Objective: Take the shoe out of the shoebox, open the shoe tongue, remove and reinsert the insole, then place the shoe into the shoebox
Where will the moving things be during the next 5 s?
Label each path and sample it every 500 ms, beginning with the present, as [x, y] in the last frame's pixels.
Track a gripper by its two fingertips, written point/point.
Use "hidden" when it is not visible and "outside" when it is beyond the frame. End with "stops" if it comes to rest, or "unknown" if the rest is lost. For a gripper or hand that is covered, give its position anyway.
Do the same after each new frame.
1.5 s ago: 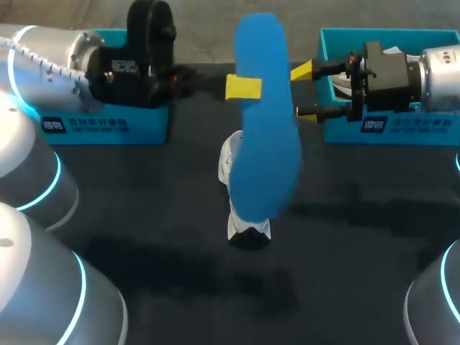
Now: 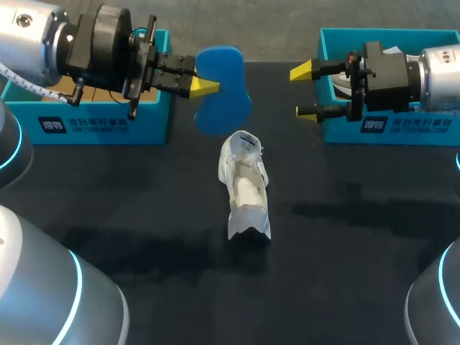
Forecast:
black and blue insole: [222, 91] [224, 103] [228, 105] [230, 110] [236, 123] [246, 127] [250, 124] [253, 120] [255, 120] [256, 122] [256, 125]
robot's left gripper: [219, 82]/[219, 84] [221, 98]/[220, 101] [227, 106]/[226, 108] [228, 119]/[227, 120] [228, 133]/[228, 134] [240, 139]/[239, 140] [249, 133]/[249, 134] [252, 131]/[251, 132] [255, 132]/[254, 133] [247, 122]/[231, 143] [237, 112]/[208, 138]
robot's right gripper: [290, 78]/[296, 110] [290, 78]/[296, 110] [290, 78]/[296, 110] [290, 78]/[296, 110] [289, 79]/[295, 111] [279, 87]/[286, 119] [272, 94]/[276, 112] [266, 99]/[268, 109] [265, 102]/[266, 103] [266, 104]/[267, 105] [265, 106]/[266, 107]

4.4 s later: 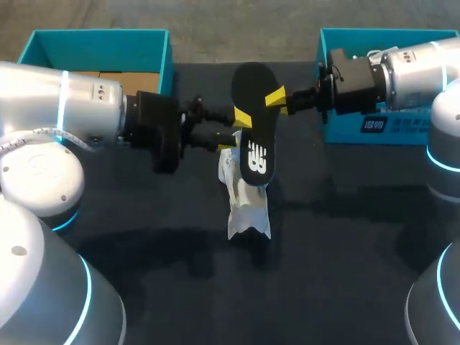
black and blue insole: [257, 121] [256, 124] [256, 128] [252, 132] [249, 136] [249, 136] [248, 136] [247, 136] [252, 130] [256, 124] [259, 122]
robot's left gripper: [249, 123]/[237, 140] [239, 117]/[212, 143] [240, 93]/[204, 120] [242, 82]/[199, 102] [255, 73]/[208, 84] [259, 71]/[210, 76] [261, 71]/[212, 75] [265, 66]/[216, 74] [252, 61]/[206, 77] [242, 67]/[203, 91] [229, 68]/[201, 99]
robot's right gripper: [266, 103]/[266, 105] [265, 105]/[266, 107] [265, 109]/[265, 110] [261, 114]/[261, 115] [259, 117]/[259, 119] [256, 118]/[256, 120] [256, 118]/[256, 119] [256, 117]/[257, 118] [259, 110]/[259, 111] [265, 103]/[266, 104] [268, 101]/[268, 102]

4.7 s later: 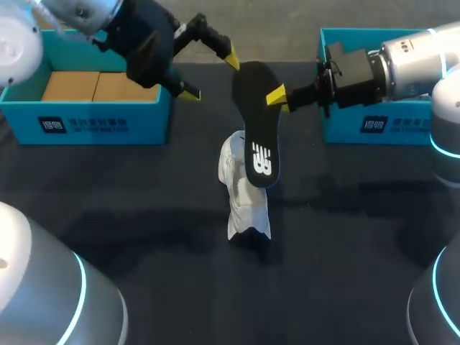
black and blue insole: [258, 122] [259, 121] [258, 121] [253, 121] [248, 121] [245, 121] [244, 122] [242, 122] [234, 123] [232, 127] [229, 134]
robot's left gripper: [235, 66]/[201, 94] [224, 69]/[201, 102] [220, 71]/[206, 107] [220, 85]/[214, 118] [226, 96]/[224, 116] [241, 98]/[240, 110] [246, 104]/[246, 106] [239, 105]/[239, 108] [232, 105]/[232, 108] [230, 109]/[231, 112] [230, 109]/[230, 112]
robot's right gripper: [267, 102]/[267, 103] [269, 100]/[269, 101] [268, 103]/[269, 104] [261, 98]/[261, 99] [256, 100]/[257, 102] [253, 101]/[253, 102] [255, 101]/[255, 103] [268, 96]/[275, 122] [285, 101]/[295, 134] stops

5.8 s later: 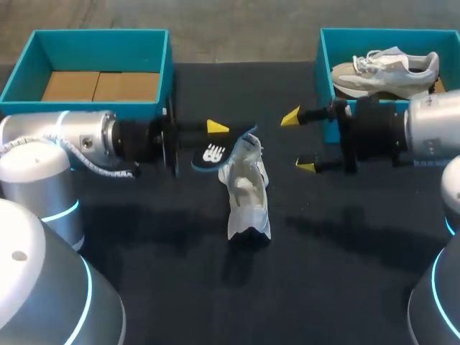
black and blue insole: [224, 145] [223, 160] [225, 167] [225, 167] [225, 169] [224, 176] [224, 181] [225, 178] [230, 176] [229, 177] [226, 179]
robot's left gripper: [228, 131]/[228, 134] [229, 155]/[229, 158] [231, 158]/[231, 161] [231, 157]/[231, 161] [231, 158]/[231, 161] [228, 173]/[229, 176] [228, 174]/[228, 177] [229, 173]/[229, 176] [234, 172]/[234, 175] [232, 175]/[233, 178] [228, 177]/[228, 180]
robot's right gripper: [283, 124]/[296, 159] [286, 149]/[298, 185] [287, 156]/[300, 192] [287, 156]/[299, 192] [287, 157]/[300, 192] [290, 159]/[305, 192] [277, 174]/[296, 203] [257, 182]/[280, 208] [255, 182]/[278, 207] [263, 188]/[288, 212] [259, 187]/[284, 209]

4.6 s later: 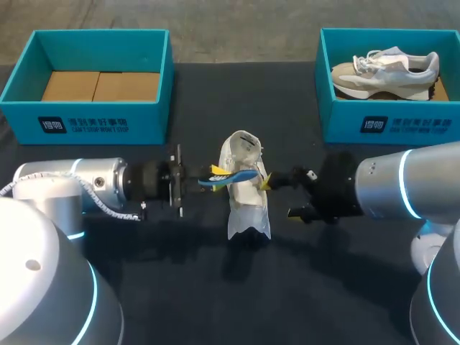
black and blue insole: [229, 178] [226, 179] [224, 182] [225, 178] [231, 174] [236, 172] [235, 172] [237, 173] [237, 176] [241, 178] [244, 181]
robot's left gripper: [231, 175]/[231, 178] [227, 177]/[228, 180] [226, 179]/[226, 182] [227, 177]/[228, 180] [233, 171]/[234, 174] [238, 169]/[238, 172] [236, 170]/[236, 173] [239, 172]/[239, 175] [238, 176]/[238, 178] [241, 175]/[241, 178] [244, 179]/[244, 181]
robot's right gripper: [263, 188]/[287, 212] [259, 187]/[284, 210] [259, 188]/[283, 210] [261, 188]/[285, 210] [261, 186]/[285, 208] [261, 184]/[286, 206] [267, 181]/[292, 204] [274, 179]/[298, 203] stops

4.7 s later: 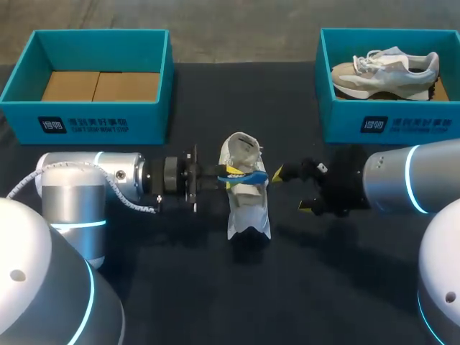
robot's left gripper: [243, 175]/[243, 178] [242, 180]/[242, 183] [240, 182]/[240, 185] [243, 175]/[243, 186] [241, 184]/[241, 186] [240, 185]/[240, 186] [240, 181]/[239, 192] [240, 188]/[240, 190] [237, 186]/[237, 187] [241, 183]/[239, 199] [241, 189]/[240, 191]

